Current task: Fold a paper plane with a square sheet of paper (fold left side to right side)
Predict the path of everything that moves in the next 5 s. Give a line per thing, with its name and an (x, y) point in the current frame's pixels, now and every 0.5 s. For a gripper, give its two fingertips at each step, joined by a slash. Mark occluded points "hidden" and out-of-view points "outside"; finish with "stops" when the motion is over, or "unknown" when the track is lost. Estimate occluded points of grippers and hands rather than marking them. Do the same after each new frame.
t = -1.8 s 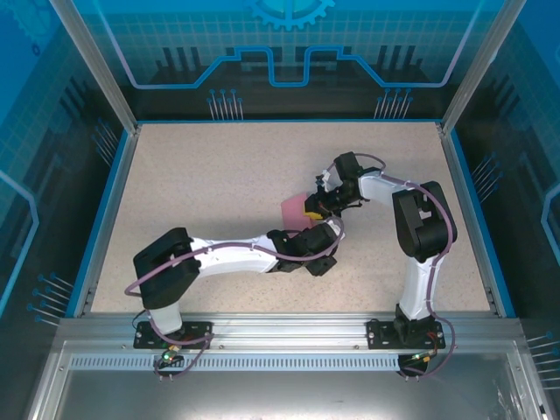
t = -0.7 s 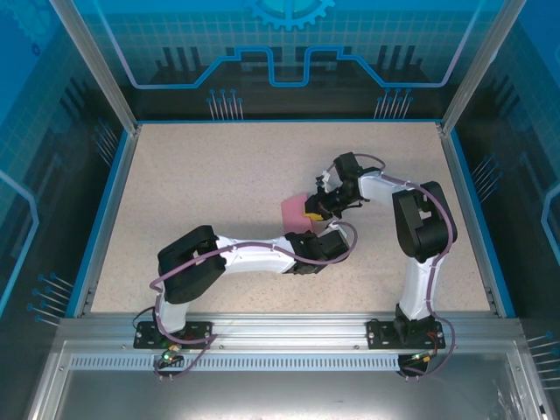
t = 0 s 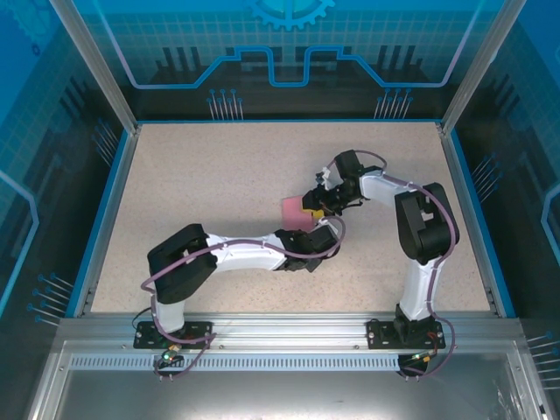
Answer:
robot's left gripper: (310, 246)/(310, 246) (306, 242)/(306, 242) (300, 235)/(300, 235) (293, 230)/(293, 230) (289, 231)/(289, 231) stops
robot's right gripper: (301, 210)/(308, 215) (310, 190)/(326, 197) (319, 199)/(335, 205) (312, 227)/(317, 229) (313, 245)/(316, 246) stops

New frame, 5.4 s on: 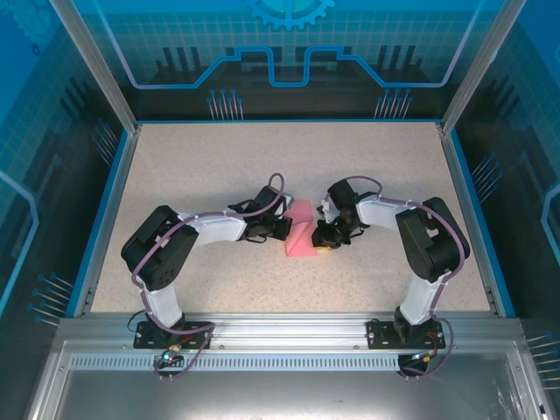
robot's left gripper: (286, 228)/(286, 228) (286, 230)/(286, 230) (287, 230)/(287, 230) (287, 230)/(288, 230) (288, 230)/(288, 230) (288, 230)/(288, 230) (288, 230)/(288, 230) (288, 230)/(288, 230) (285, 222)/(291, 224) (297, 239)/(302, 240) (297, 246)/(301, 247)
robot's right gripper: (314, 247)/(317, 248) (314, 247)/(317, 248) (314, 247)/(317, 248) (310, 240)/(313, 240) (297, 227)/(299, 228) (296, 228)/(299, 229) (301, 232)/(303, 233) stops

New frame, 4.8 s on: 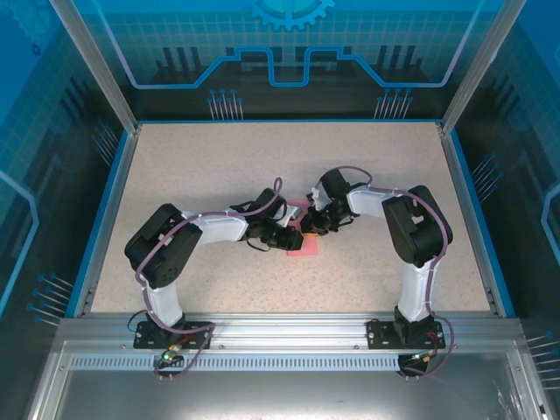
robot's left gripper: (297, 246)/(301, 246) (294, 248)/(299, 249) (292, 252)/(295, 253) (283, 261)/(286, 261) (289, 249)/(292, 250) stops
robot's right gripper: (302, 233)/(304, 234) (302, 233)/(304, 234) (301, 234)/(304, 234) (301, 235)/(303, 235) (301, 235)/(303, 235) (305, 233)/(306, 234) (298, 242)/(299, 242) (300, 243)/(301, 243) (311, 233)/(312, 233) (322, 226)/(323, 226) (326, 218)/(328, 218)

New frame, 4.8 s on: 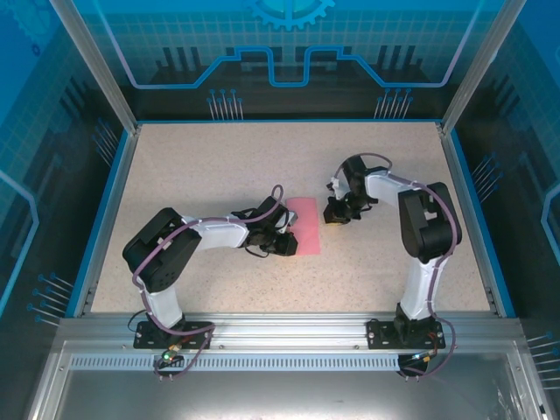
robot's left gripper: (290, 250)/(293, 251) (289, 250)/(293, 251) (289, 250)/(293, 251) (289, 250)/(293, 250) (291, 247)/(295, 248) (300, 245)/(304, 245) (297, 244)/(301, 245) (288, 251)/(292, 251) (274, 245)/(282, 245) (286, 226)/(297, 226) (284, 227)/(296, 227)
robot's right gripper: (326, 223)/(327, 223) (319, 221)/(321, 221) (309, 227)/(310, 227) (307, 232)/(308, 232) (308, 233)/(309, 233) (308, 233)/(309, 233) (308, 233)/(309, 233) (308, 233)/(309, 233) (306, 226)/(312, 227) (317, 219)/(329, 222) (310, 225)/(321, 229)

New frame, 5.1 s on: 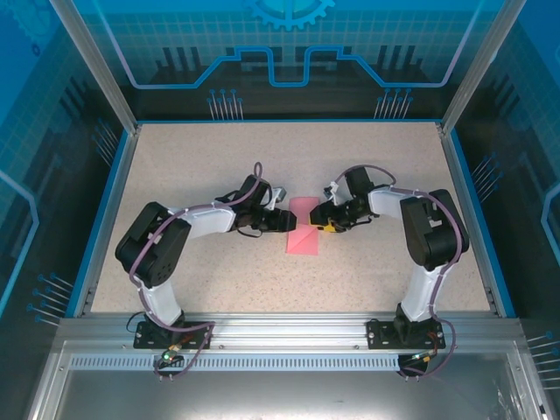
pink paper sheet: (303, 226) (303, 224) (300, 198) (296, 169) (294, 158) (292, 160) (290, 175) (282, 201) (281, 220) (284, 225) (287, 225)
robot's left gripper: (283, 226)/(295, 226) (275, 223)/(288, 223) (266, 206)/(284, 204) (270, 177)/(287, 179) (281, 169)/(287, 171) (283, 170)/(284, 170) (283, 188)/(284, 188) (275, 209)/(275, 209) (286, 231)/(286, 231) (292, 232)/(304, 235) (273, 219)/(290, 217)
robot's right gripper: (309, 224)/(318, 228) (304, 224)/(310, 227) (304, 209)/(304, 209) (306, 164)/(306, 164) (300, 163)/(300, 162) (301, 167)/(302, 165) (325, 173)/(341, 171) (357, 194)/(386, 197) (359, 199)/(387, 203) (352, 202)/(378, 207) (324, 207)/(344, 210)

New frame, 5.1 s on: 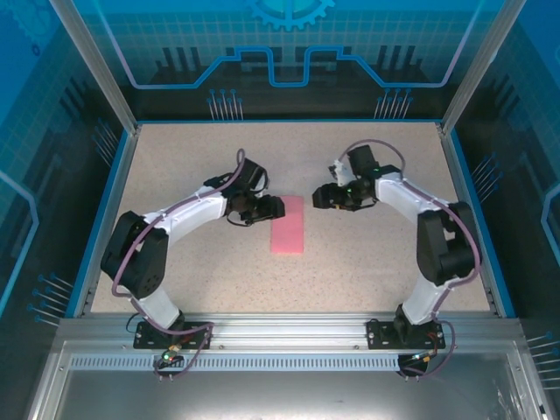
robot's left gripper: (265, 219)/(282, 215) (269, 230)/(283, 224) (274, 231)/(282, 227) (278, 229)/(279, 228) (279, 229)/(280, 229) (280, 229)/(280, 229) (282, 230)/(282, 230) (283, 230)/(283, 230) (283, 230)/(283, 230) (283, 230)/(283, 230) (272, 228)/(280, 224)
robot's right gripper: (315, 204)/(332, 206) (291, 198)/(306, 200) (297, 208)/(313, 208) (310, 218)/(332, 214) (320, 220)/(343, 210) (298, 247)/(318, 222) (283, 262)/(296, 233) (281, 256)/(291, 233) (285, 245)/(290, 235) (290, 242)/(290, 242) (290, 242)/(290, 242)

